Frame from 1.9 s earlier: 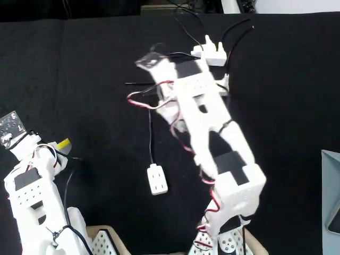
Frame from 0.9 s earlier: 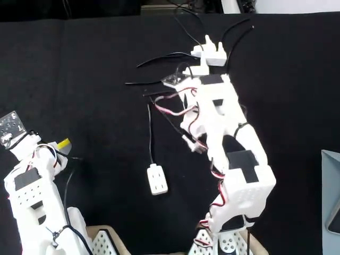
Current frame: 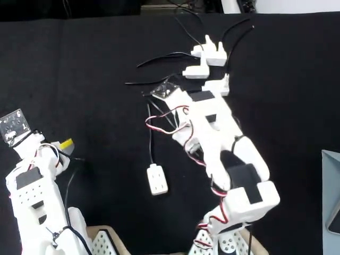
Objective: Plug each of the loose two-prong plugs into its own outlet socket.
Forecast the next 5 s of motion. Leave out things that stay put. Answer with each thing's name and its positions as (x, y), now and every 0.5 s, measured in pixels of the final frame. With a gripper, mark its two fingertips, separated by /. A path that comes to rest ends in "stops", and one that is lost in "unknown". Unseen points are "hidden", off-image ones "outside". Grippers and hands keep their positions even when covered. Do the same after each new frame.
white two-prong plug with black cord: (195, 147) (195, 147) hidden (198, 147) (199, 147) (199, 148) (199, 145) (175, 133) (147, 134) (147, 138) (158, 133)
left gripper: (47, 148)/(72, 140) (47, 148)/(72, 140) (47, 148)/(72, 140) (47, 148)/(72, 139) (47, 148)/(72, 139) (47, 148)/(72, 139) (53, 145)/(78, 138) (80, 127)/(109, 126) (105, 117)/(137, 119) (108, 120)/(141, 120) (103, 122)/(140, 123)
right gripper: (193, 154)/(207, 143) (195, 154)/(206, 144) (192, 154)/(203, 145) (197, 152)/(206, 145) (198, 152)/(207, 145) (199, 154)/(207, 146) (198, 150)/(207, 143) (173, 140)/(182, 132) (144, 140)/(154, 132) (143, 141)/(152, 134) (153, 138)/(163, 131)

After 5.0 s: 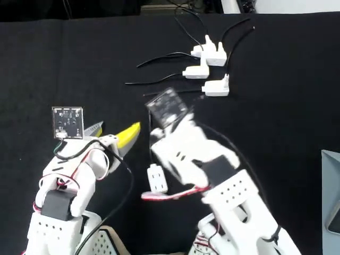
white two-prong plug with black cord: (158, 133) (206, 106) (217, 106) (228, 105) (228, 105) (224, 106) (195, 116) (163, 131) hidden hidden hidden
white outlet socket with black cord: (157, 180) (157, 180) (157, 180) (157, 180) (143, 168) (135, 146) (135, 146) (135, 146) hidden hidden hidden
left gripper: (103, 122)/(140, 123) (126, 145)/(156, 148) (138, 160)/(165, 163) (150, 175)/(173, 179) (140, 160)/(159, 169) (127, 135)/(146, 144) (94, 130)/(119, 133) (68, 150)/(94, 149) (62, 157)/(87, 155) stops
right gripper: (153, 138)/(163, 131) (200, 108)/(211, 105) (211, 107)/(223, 105) (222, 105)/(234, 105) (222, 105)/(234, 105) (217, 107)/(229, 106) (190, 119)/(201, 115) (149, 140)/(159, 133) (134, 147)/(142, 139) (131, 148)/(139, 140) (131, 150)/(139, 142)

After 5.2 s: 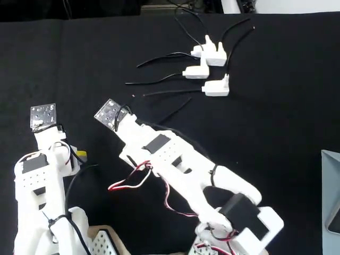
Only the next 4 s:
left gripper: (62, 157)/(87, 155) (62, 157)/(87, 155) (62, 157)/(87, 154) (58, 152)/(79, 149) (49, 140)/(61, 138) (66, 145)/(74, 144) (73, 153)/(79, 152) (77, 160)/(82, 160) (77, 160)/(82, 160)
right gripper: (131, 150)/(139, 142) (137, 128)/(146, 120) (152, 90)/(167, 83) (167, 94)/(188, 88) (197, 122)/(210, 118) (197, 142)/(203, 140) (199, 159)/(204, 157) (202, 172)/(207, 170) (202, 172)/(207, 170)

